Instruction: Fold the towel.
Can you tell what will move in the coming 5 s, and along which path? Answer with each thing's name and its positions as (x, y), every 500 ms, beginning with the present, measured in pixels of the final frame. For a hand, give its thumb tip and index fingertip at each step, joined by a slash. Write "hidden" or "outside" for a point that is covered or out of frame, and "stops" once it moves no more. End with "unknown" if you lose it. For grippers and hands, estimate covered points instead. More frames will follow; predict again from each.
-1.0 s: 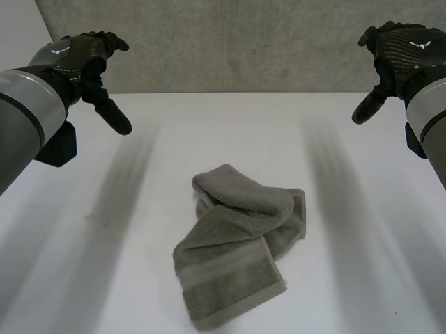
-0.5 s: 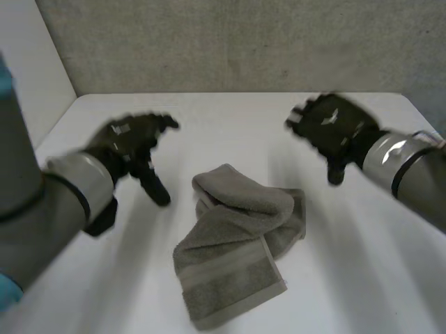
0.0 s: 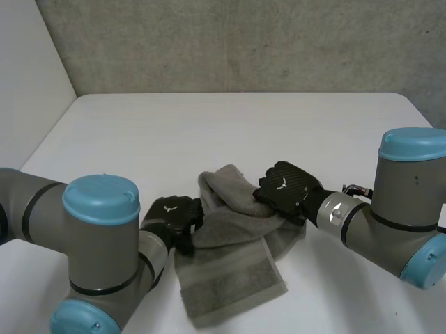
gray towel: (238, 241) (248, 154) (229, 219) (211, 217) (213, 217) (225, 215) (237, 212) (242, 212) (250, 188) (256, 138) (239, 99)
left robot hand: (190, 252)/(200, 221) (176, 124)/(190, 92) (163, 159)/(173, 144) (152, 167)/(154, 107) (154, 212)/(163, 162) (159, 205)/(169, 160) (164, 198)/(176, 158) (177, 196)/(189, 161) (154, 157)/(164, 134) (114, 107)/(124, 81) (115, 98)/(125, 79)
right robot hand: (279, 214)/(256, 196) (351, 75)/(325, 43) (258, 170)/(238, 149) (282, 198)/(259, 139) (274, 271)/(249, 218) (283, 256)/(262, 213) (293, 242)/(276, 209) (298, 233)/(283, 205) (348, 170)/(334, 142) (401, 86)/(389, 56) (360, 84)/(347, 62)

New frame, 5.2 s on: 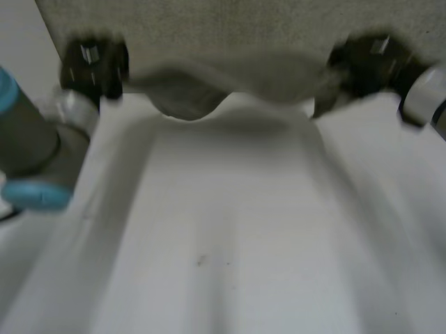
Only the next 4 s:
gray towel: (232, 83) (233, 140) (233, 186) (233, 186) (233, 182) (231, 164) (229, 142) (226, 120) (235, 76)
left robot hand: (115, 95)/(125, 78) (129, 157)/(138, 141) (139, 208)/(146, 191) (137, 209)/(144, 193) (133, 204)/(141, 188) (100, 170)/(109, 145) (60, 128)/(71, 93) (19, 87)/(32, 40) outside
right robot hand: (343, 83)/(330, 64) (346, 170)/(329, 139) (351, 245)/(329, 203) (340, 254)/(317, 211) (350, 234)/(330, 204) outside outside outside outside

